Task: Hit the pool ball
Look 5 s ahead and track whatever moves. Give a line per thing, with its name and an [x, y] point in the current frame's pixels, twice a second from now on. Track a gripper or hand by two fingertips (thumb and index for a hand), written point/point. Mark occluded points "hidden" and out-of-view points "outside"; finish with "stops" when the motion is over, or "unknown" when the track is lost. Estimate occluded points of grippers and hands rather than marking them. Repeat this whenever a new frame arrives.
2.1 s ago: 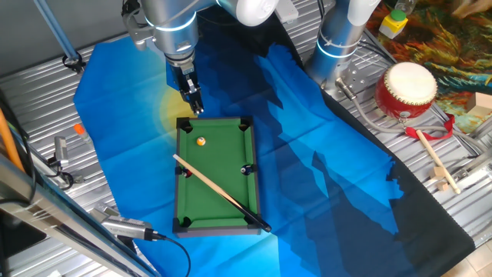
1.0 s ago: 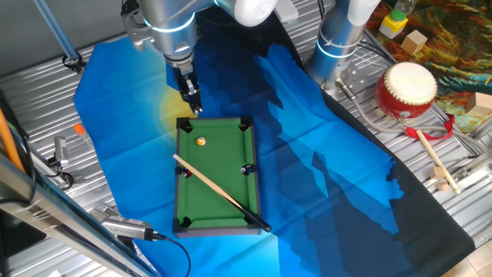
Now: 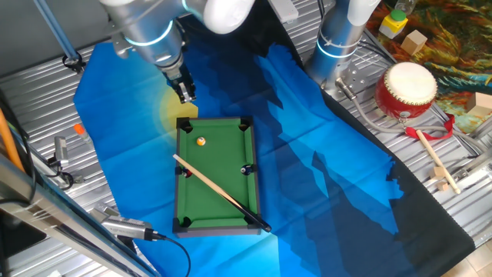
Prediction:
gripper: [192, 101]/[192, 100] [193, 92]/[193, 92] [191, 85]/[191, 85] [193, 103]/[193, 103] [193, 109]/[193, 109] [193, 108]/[193, 108] [194, 108]/[194, 108] [194, 108]/[194, 108] [194, 108]/[194, 108] [194, 114]/[194, 114] [195, 136]/[195, 136]

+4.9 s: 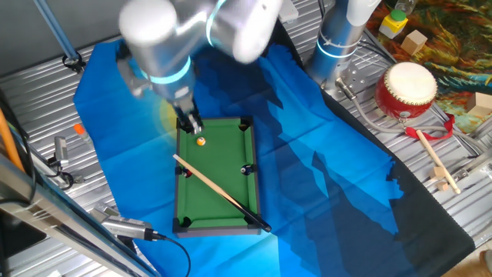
wooden cube block: [480, 105] [481, 105] [447, 80] [446, 79] stops
human hand: outside [474, 95]/[486, 102] [457, 72]/[457, 85] outside outside outside outside outside outside outside outside
gripper: [195, 137]/[195, 137] [199, 148]/[199, 148] [200, 151]/[200, 151] [200, 150]/[200, 150] [200, 154]/[200, 154] [195, 180]/[195, 180] [197, 178]/[197, 178] [198, 174]/[198, 174] stops

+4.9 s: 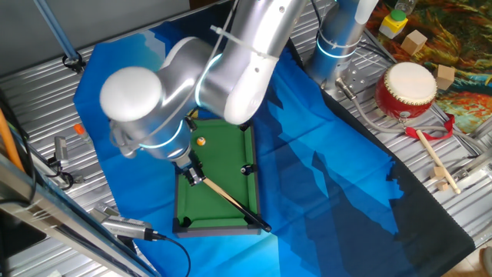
gripper: [198, 175]/[198, 175] [198, 178]/[198, 178] [198, 182]/[198, 182] [199, 183]/[198, 180] [201, 190]/[197, 172] [203, 190]/[199, 171] [203, 188]/[200, 175] [203, 187]/[199, 175] [208, 176]/[204, 166] [209, 163]/[209, 163] [210, 161]/[210, 161]

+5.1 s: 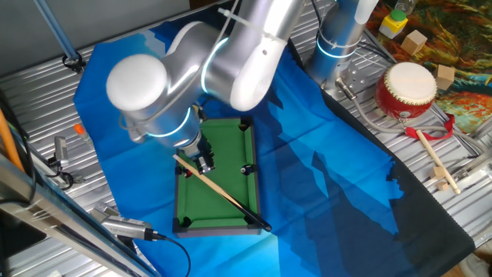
gripper: [209, 163]/[209, 163] [210, 162]/[210, 162] [209, 163]/[209, 163] [209, 163]/[209, 163] [214, 165]/[214, 165] [213, 189]/[213, 189] [212, 198]/[212, 198] [215, 200]/[214, 193] [220, 205]/[215, 182] stops

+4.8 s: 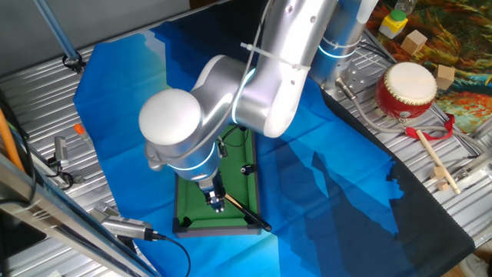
wooden pool cue with black handle: [223, 193] [221, 193] [214, 192] [215, 189] [218, 185] [220, 183] [218, 187] [215, 191] [212, 198] stops
gripper: [220, 204]/[216, 184] [218, 204]/[214, 184] [217, 198]/[214, 187] [217, 192]/[216, 188] [225, 187]/[224, 182] [227, 184]/[225, 180] [226, 185]/[224, 181] [221, 193]/[219, 188] [218, 199]/[216, 195] stops

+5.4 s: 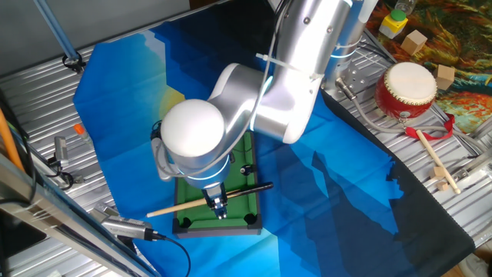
gripper: [219, 206]/[214, 191] [218, 209]/[210, 185] [213, 204]/[208, 190] [212, 199]/[210, 195] [211, 201]/[209, 197] [208, 203]/[205, 200] stops

